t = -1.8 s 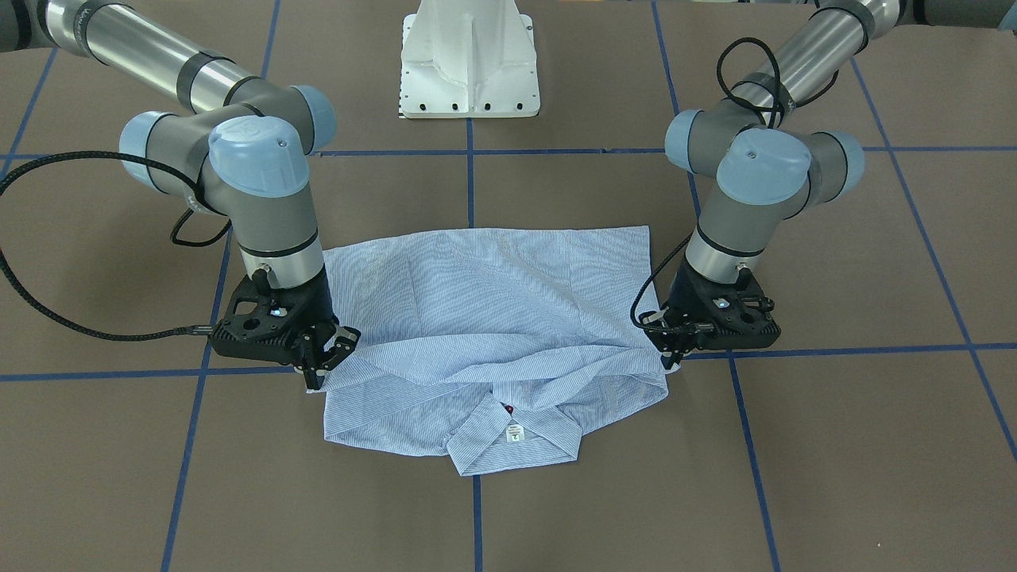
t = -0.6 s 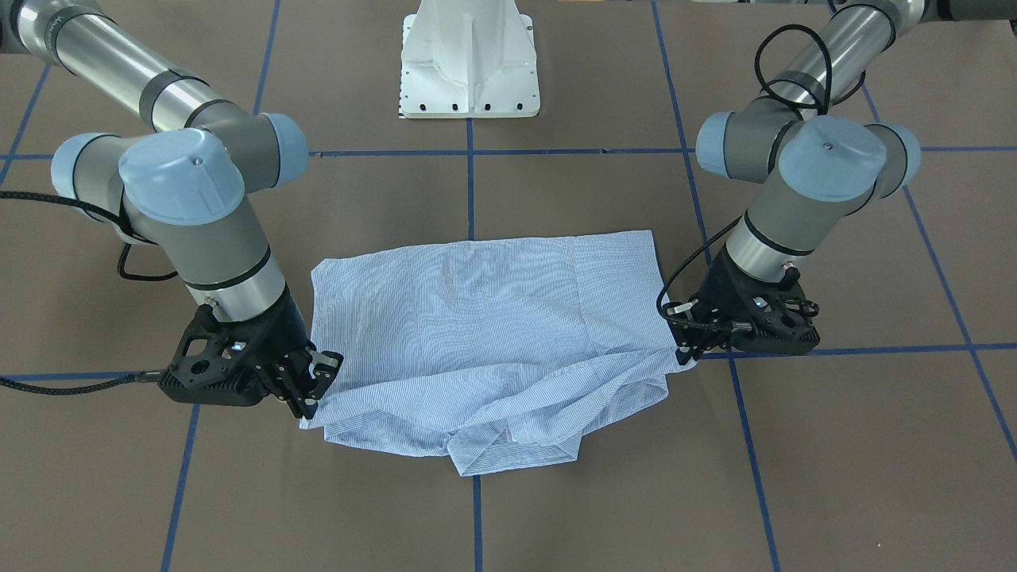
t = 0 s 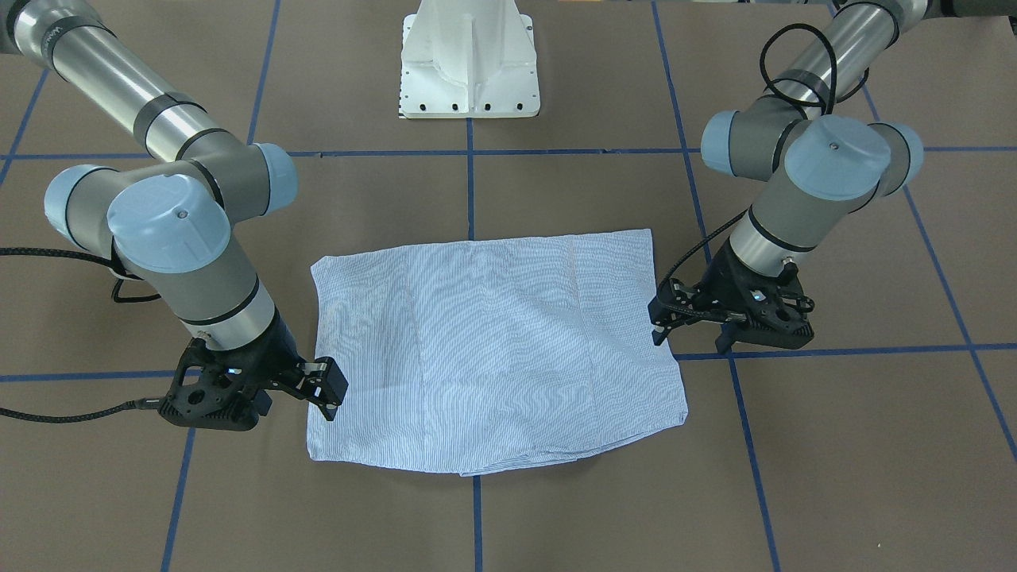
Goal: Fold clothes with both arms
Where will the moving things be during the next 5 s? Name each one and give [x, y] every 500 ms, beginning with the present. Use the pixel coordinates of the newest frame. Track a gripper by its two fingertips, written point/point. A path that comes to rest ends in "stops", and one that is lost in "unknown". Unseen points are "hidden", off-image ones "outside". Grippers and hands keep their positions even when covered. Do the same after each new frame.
light blue striped shirt: [494, 351] [494, 351] [494, 351] [494, 351] [494, 351] [494, 351] [518, 367] [542, 384] [562, 398] [568, 403] [573, 408]
robot's left gripper: [710, 350]/[658, 342] [686, 282]/[633, 269] [661, 253]/[613, 245] [651, 246]/[608, 239] [651, 241]/[615, 234] [631, 235]/[623, 234] [644, 233]/[643, 233] [720, 320]/[719, 319] [754, 452]/[753, 452] [769, 490]/[757, 489] [807, 435]/[751, 429]
robot's right gripper: [329, 415]/[274, 411] [311, 412]/[243, 409] [308, 411]/[240, 408] [310, 407]/[241, 406] [309, 404]/[241, 403] [308, 404]/[240, 403] [305, 404]/[237, 403] [306, 404]/[238, 402] [314, 398]/[246, 397] [356, 374]/[292, 368] [428, 308]/[376, 286]

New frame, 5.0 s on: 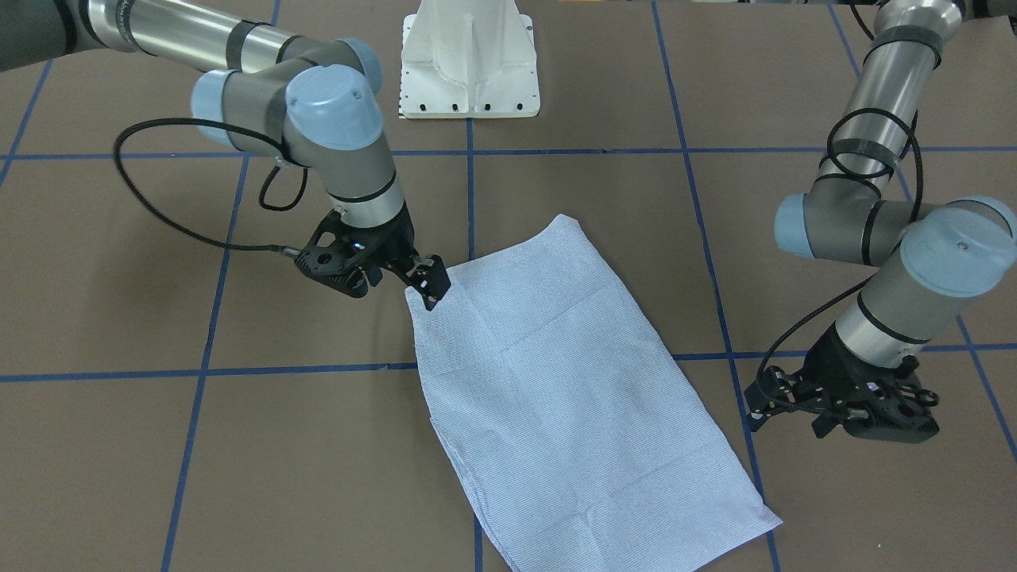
light blue striped shirt: [574, 408] [574, 408] [574, 408] [574, 408] [574, 408] [574, 408] [576, 407] [569, 401] [546, 384] stops
robot's left gripper: [808, 434]/[751, 428] [810, 424]/[750, 418] [808, 423]/[748, 416] [807, 422]/[747, 416] [807, 422]/[746, 415] [807, 421]/[746, 414] [803, 420]/[742, 412] [723, 347]/[670, 339] [628, 227]/[584, 223] [569, 190]/[537, 196] [551, 196]/[527, 202]
robot's right gripper: [429, 306]/[378, 284] [451, 285]/[415, 259] [458, 303]/[425, 279] [462, 310]/[429, 286] [457, 307]/[424, 283] [452, 303]/[433, 289] [450, 295]/[449, 295] [444, 274]/[443, 273] [427, 244]/[426, 244] stops

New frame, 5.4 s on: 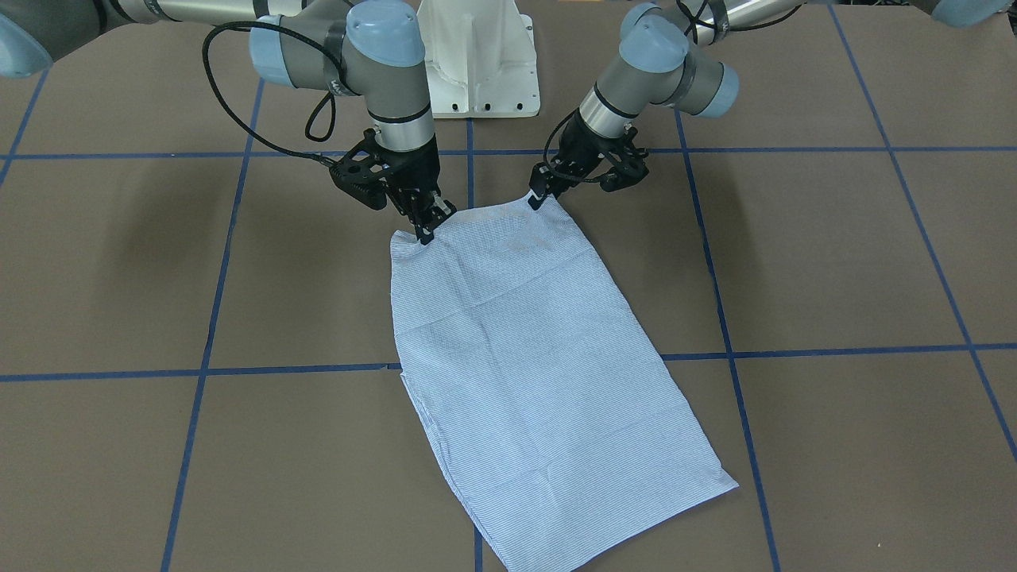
light blue striped shirt: [543, 383] [528, 372] [511, 337] [495, 300] [478, 263] [481, 280] [487, 309] [494, 338] [496, 356] [496, 372] [496, 375]
robot's left gripper: [546, 202]/[530, 207] [529, 192]/[529, 192] [501, 127]/[501, 127] [504, 62]/[503, 62] [520, 133]/[519, 133] [540, 214]/[539, 214] [560, 280]/[559, 280] [580, 340]/[580, 340] [586, 375]/[585, 375] [598, 410]/[589, 411] [709, 397]/[649, 389]
robot's right gripper: [426, 242]/[425, 241] [420, 229]/[420, 228] [408, 132]/[408, 132] [386, 93]/[385, 92] [401, 153]/[400, 153] [415, 225]/[414, 225] [432, 300]/[431, 300] [431, 341]/[431, 340] [430, 359]/[429, 359] [430, 385]/[421, 382] [399, 397]/[337, 384]

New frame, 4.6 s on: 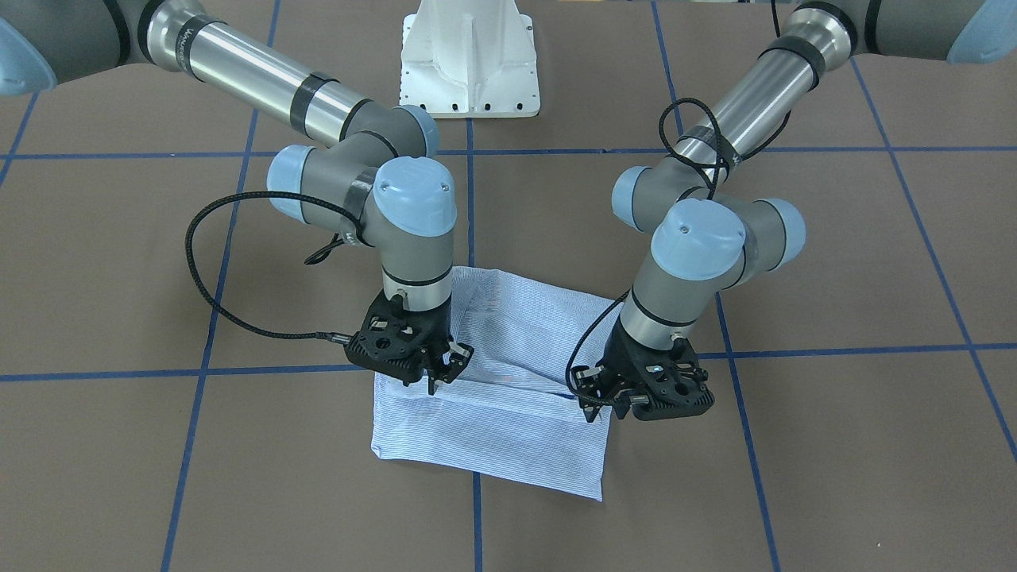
robot's left gripper: [610, 414]/[591, 416] [743, 390]/[681, 378] [949, 365]/[873, 340] outside/[1004, 276] outside outside outside outside outside stops
robot's right gripper: [430, 389]/[413, 383] [372, 395]/[304, 384] [150, 358]/[65, 364] outside outside outside outside stops

